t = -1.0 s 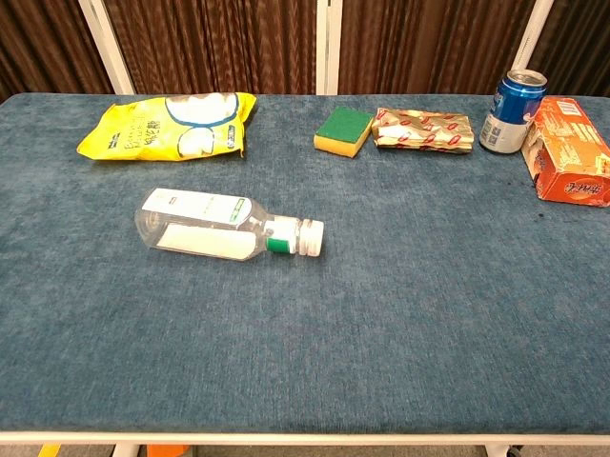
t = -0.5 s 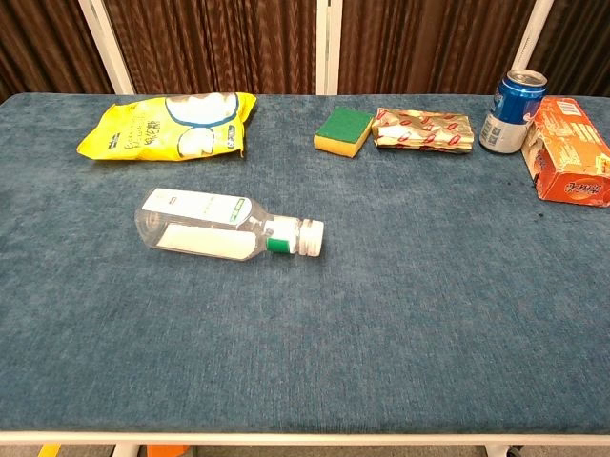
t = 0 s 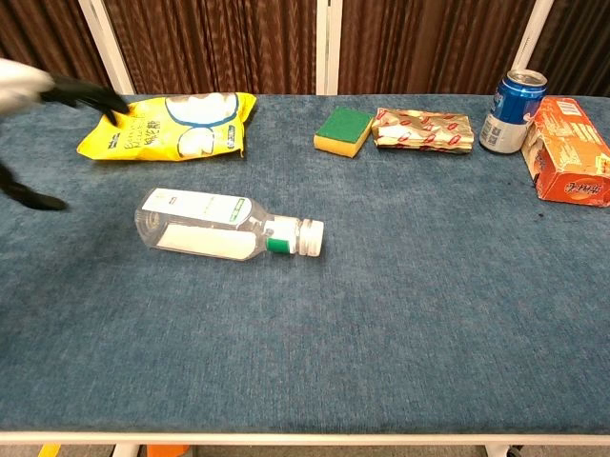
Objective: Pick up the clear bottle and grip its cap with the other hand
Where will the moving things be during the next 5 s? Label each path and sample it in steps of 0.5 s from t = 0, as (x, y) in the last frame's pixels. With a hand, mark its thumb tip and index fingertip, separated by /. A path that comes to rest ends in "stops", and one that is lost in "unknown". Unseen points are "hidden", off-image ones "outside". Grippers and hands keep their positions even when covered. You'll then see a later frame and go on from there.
clear plastic bottle: (217, 227) (221, 226) (235, 207) (268, 171) (292, 147) (295, 148) (297, 148) (299, 147) (301, 151) (302, 151) (302, 147)
white bottle cap: (315, 238) (316, 239) (334, 201) (374, 127) (402, 82) (406, 84) (408, 85) (412, 85) (415, 92) (415, 89) (415, 80)
left hand: (67, 206)/(128, 111) (150, 235)/(196, 169) (200, 233)/(225, 177) (232, 208)/(246, 145) (254, 190)/(266, 123) (257, 191)/(269, 124) (258, 192)/(270, 124) (260, 190)/(272, 122) stops
right hand: outside outside outside (543, 98)/(489, 49) (499, 113)/(449, 67) (474, 121)/(425, 77) (463, 121)/(415, 78) (461, 123)/(413, 75) (460, 118)/(409, 72) (452, 110)/(403, 67) (437, 100)/(392, 54)

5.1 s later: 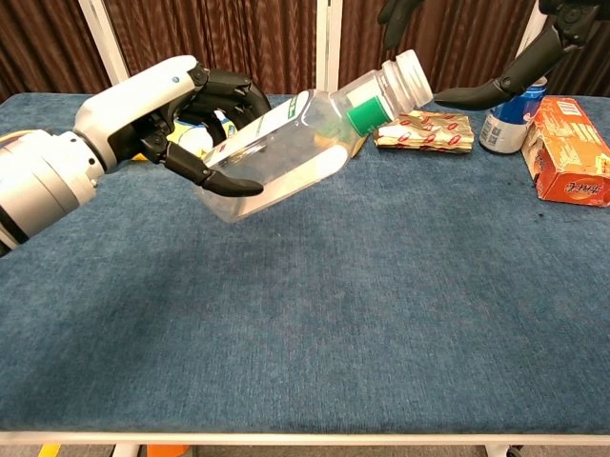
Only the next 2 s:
clear plastic bottle: (302, 146) (301, 144) (293, 145) (253, 161) (191, 188)
white bottle cap: (415, 78) (413, 71) (421, 61) (459, 67) (479, 179)
left hand: (263, 189)/(274, 123) (263, 188)/(273, 121) (256, 190)/(266, 124) (216, 196)/(231, 129) (147, 198)/(174, 110)
right hand: (434, 98)/(390, 50) (425, 94)/(388, 53) (431, 85)/(404, 44) (468, 91)/(440, 44) (489, 197)/(463, 164)

